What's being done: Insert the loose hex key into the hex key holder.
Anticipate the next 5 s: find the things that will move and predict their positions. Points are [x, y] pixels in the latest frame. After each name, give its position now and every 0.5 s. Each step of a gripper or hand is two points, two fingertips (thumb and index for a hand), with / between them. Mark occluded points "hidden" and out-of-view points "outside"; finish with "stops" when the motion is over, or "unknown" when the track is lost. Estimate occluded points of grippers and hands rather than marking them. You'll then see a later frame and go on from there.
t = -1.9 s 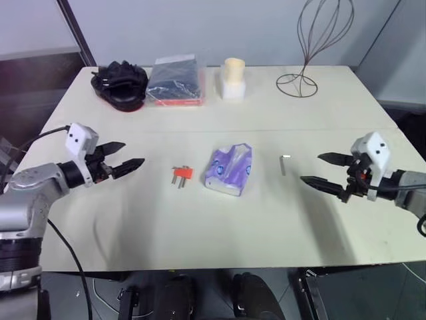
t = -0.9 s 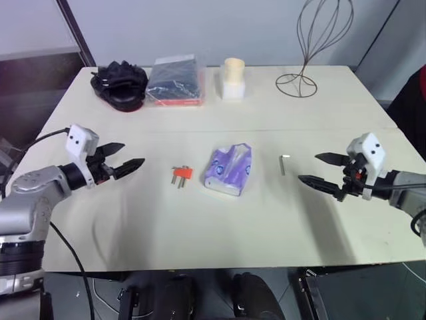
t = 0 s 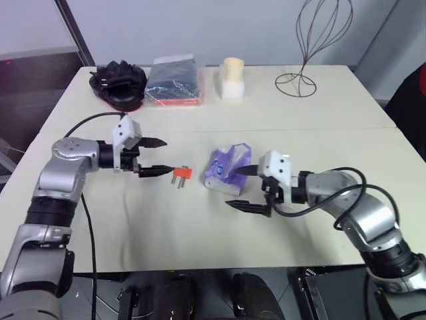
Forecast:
purple tissue pack: [229, 169] [227, 168] [236, 153] [359, 121] [363, 143] [362, 148] [361, 148] [360, 147] [354, 145] stops
orange hex key holder: [182, 174] [182, 174] [181, 174] [180, 175] [179, 175] [178, 175] [178, 175] [177, 175] [171, 177] [174, 172] [201, 128]
silver hex key: [283, 164] [282, 164] [280, 163] [280, 163] [279, 163] [278, 163] hidden [276, 162] [272, 161] stops
left gripper: [168, 144]/[176, 169] [166, 147]/[174, 171] [166, 147]/[176, 170] [172, 148]/[182, 171] [173, 149]/[184, 171] [155, 137]/[168, 159] [141, 153]/[150, 177] [136, 159]/[146, 183] [136, 158]/[149, 181] [135, 156]/[149, 178] [151, 125]/[166, 142]
right gripper: [234, 171]/[224, 201] [225, 176]/[221, 189] [231, 161]/[228, 170] [353, 123]/[347, 131] [356, 138]/[345, 147] [302, 112]/[283, 136] [218, 143]/[207, 169] [188, 161]/[182, 186] [176, 170]/[174, 185] [178, 166]/[177, 178] [207, 121]/[207, 135]
human hand: outside outside outside outside outside outside outside [423, 119]/[425, 122] [421, 112]/[423, 116] outside [416, 109]/[419, 112]

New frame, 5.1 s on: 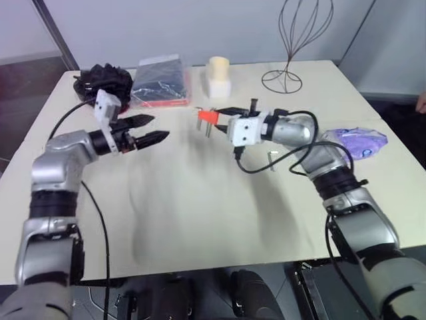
purple tissue pack: [355, 144] [355, 144] [355, 144] [355, 144] [355, 144] [356, 144] [360, 146] [364, 147] [359, 147] [352, 145] [357, 145]
orange hex key holder: [208, 117] [202, 117] [200, 118] [200, 119] [201, 119] [198, 117] [193, 124] [190, 131] [191, 147] [188, 150] [186, 140]
silver hex key: [272, 160] [272, 160] [272, 160] [272, 160] [272, 160] [272, 160] [276, 162] [279, 163] [275, 161] [272, 160] [250, 109]
left gripper: [155, 117]/[170, 133] [190, 107]/[202, 119] [201, 112]/[209, 124] [207, 118]/[210, 123] [208, 118]/[211, 124] [207, 117]/[209, 121] [202, 124]/[205, 128] [200, 131]/[202, 136] [199, 148]/[201, 152] [196, 151]/[198, 155] [195, 141]/[198, 145]
right gripper: [214, 111]/[214, 125] [209, 109]/[210, 124] [208, 111]/[209, 125] [207, 111]/[209, 125] [208, 111]/[210, 125] [216, 113]/[213, 134] [253, 124]/[242, 148] [281, 137]/[265, 164] [270, 133]/[258, 159] [266, 151]/[262, 153] [248, 101]/[246, 103]
human hand: [416, 109]/[419, 112] [412, 106]/[416, 110] outside outside outside outside outside outside [385, 86]/[390, 91] outside outside

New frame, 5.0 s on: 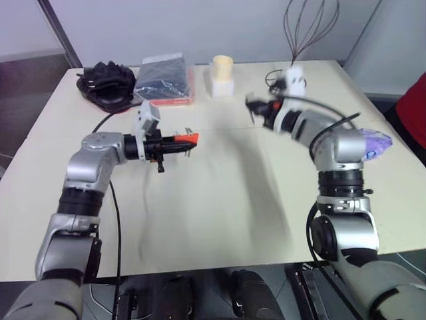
orange hex key holder: [186, 140] [215, 116] [218, 106] [217, 104] [216, 102] [215, 103] [216, 107] [217, 104] stops
silver hex key: [250, 109] [223, 68] [222, 73] [223, 74] [225, 75] [227, 74] [226, 70] [225, 72] [225, 72] [224, 73] [225, 76]
left gripper: [195, 141]/[198, 145] [224, 117]/[227, 121] [228, 106]/[230, 110] [226, 104]/[229, 108] [225, 102]/[228, 106] [225, 103]/[228, 107] [225, 108]/[228, 111] [227, 105]/[229, 108] stops
right gripper: [248, 101]/[246, 103] [221, 56]/[218, 59] [219, 60]/[216, 63] [221, 62]/[218, 64] [223, 64]/[219, 66] [224, 63]/[221, 65] [223, 58]/[220, 61] [221, 60]/[218, 63] [221, 61]/[218, 64] [221, 62]/[218, 65] [224, 65]/[220, 67]

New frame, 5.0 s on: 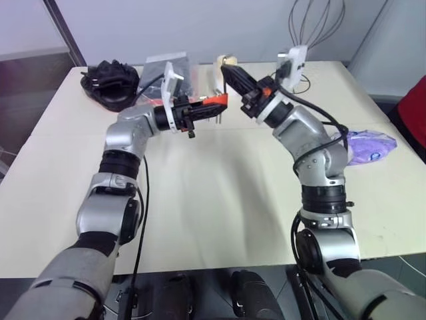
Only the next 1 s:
orange hex key holder: [215, 103] [214, 99] [200, 131]
silver hex key: [225, 76] [224, 99] [208, 131]
left gripper: [225, 103]/[228, 106] [224, 99]/[226, 102] [208, 132]/[210, 135]
right gripper: [224, 65]/[220, 67] [227, 86]/[216, 94] [258, 112]/[239, 134]

